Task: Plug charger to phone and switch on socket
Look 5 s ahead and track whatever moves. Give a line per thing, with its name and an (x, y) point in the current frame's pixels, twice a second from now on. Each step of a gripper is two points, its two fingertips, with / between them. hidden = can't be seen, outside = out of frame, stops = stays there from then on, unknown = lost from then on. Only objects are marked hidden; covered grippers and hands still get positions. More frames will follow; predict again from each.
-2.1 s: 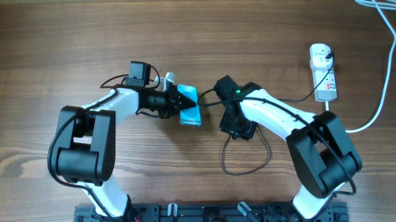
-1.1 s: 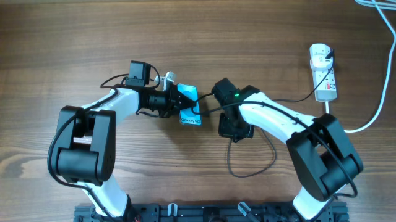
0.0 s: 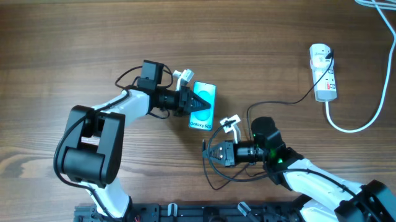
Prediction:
robot's right gripper: (203, 155)/(203, 155) (199, 158)/(199, 158) (202, 144)/(202, 144) (199, 141)/(200, 141) (197, 146)/(198, 146) (201, 145)/(201, 145) (202, 143)/(202, 143) (201, 141)/(202, 141) (201, 135)/(202, 135) (199, 123)/(207, 125) (211, 108)/(229, 112)

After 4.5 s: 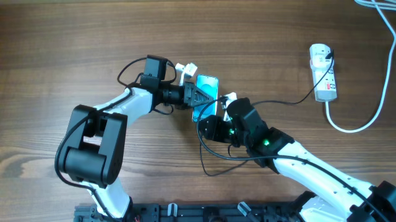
blue-screen smartphone: (205, 99) (209, 106) (211, 110) (214, 114) (216, 118) (220, 122) (221, 123) (230, 122) (236, 119) (237, 117) (239, 115)
black charger cable: (250, 123) (250, 126) (252, 127) (254, 128) (256, 129) (261, 130) stops
robot's left gripper: (212, 101)/(213, 101) (216, 107)/(216, 107) (217, 109)/(217, 109) (217, 109)/(217, 109) (215, 107)/(220, 107) (212, 104)/(221, 105) stops
robot's right gripper: (199, 123)/(207, 125) (211, 108)/(229, 112) (203, 129)/(214, 125) (208, 125)/(209, 124) (216, 133)/(217, 133) (220, 135)/(224, 136) (214, 135)/(228, 137) (213, 131)/(235, 135) (221, 127)/(245, 132) (225, 122)/(251, 127) (225, 118)/(250, 123)

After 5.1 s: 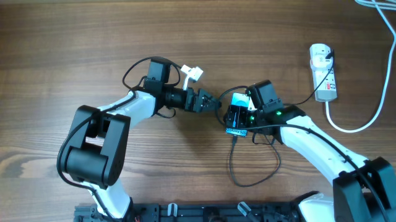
robot's right gripper: (225, 118)/(250, 123) (206, 141)/(221, 133) (208, 154)/(209, 145) (205, 138)/(205, 138) (202, 127)/(204, 139) (208, 144)/(203, 140) (210, 154)/(205, 142) (214, 163)/(206, 146) (209, 159)/(215, 158) (206, 133)/(217, 164) (207, 131)/(217, 161)

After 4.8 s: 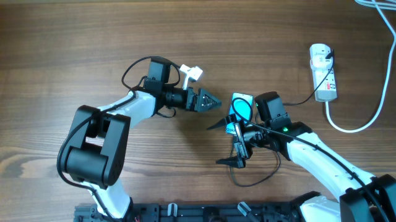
black charger cable: (264, 131) (264, 131) (264, 131) (264, 131) (266, 130) (270, 130) stops
robot's right gripper: (208, 130)/(217, 161) (215, 141)/(215, 142) (252, 126)/(284, 128) (317, 57)/(348, 71) (325, 52)/(348, 69) (366, 58)/(379, 83) (333, 76)/(348, 98) (334, 67)/(356, 85) (332, 69)/(355, 85) (331, 70)/(353, 86) (329, 73)/(351, 89)

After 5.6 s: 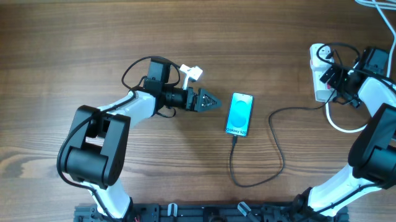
robot's left gripper: (210, 103)/(221, 104) (210, 103)/(221, 104) (210, 103)/(221, 104) (210, 103)/(221, 104) (211, 103)/(221, 104) (245, 114)/(252, 130) (182, 89)/(206, 107) (153, 115)/(179, 119) (123, 118)/(150, 120) (107, 117)/(139, 118) (106, 117)/(139, 118)

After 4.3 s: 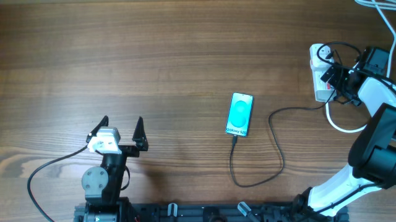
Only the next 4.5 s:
robot's right gripper: (327, 76)/(350, 92) (327, 76)/(350, 92) (342, 59)/(367, 77) (385, 32)/outside (316, 47)/(353, 52) (276, 114)/(305, 114) (270, 123)/(300, 119) (274, 117)/(307, 110) stops

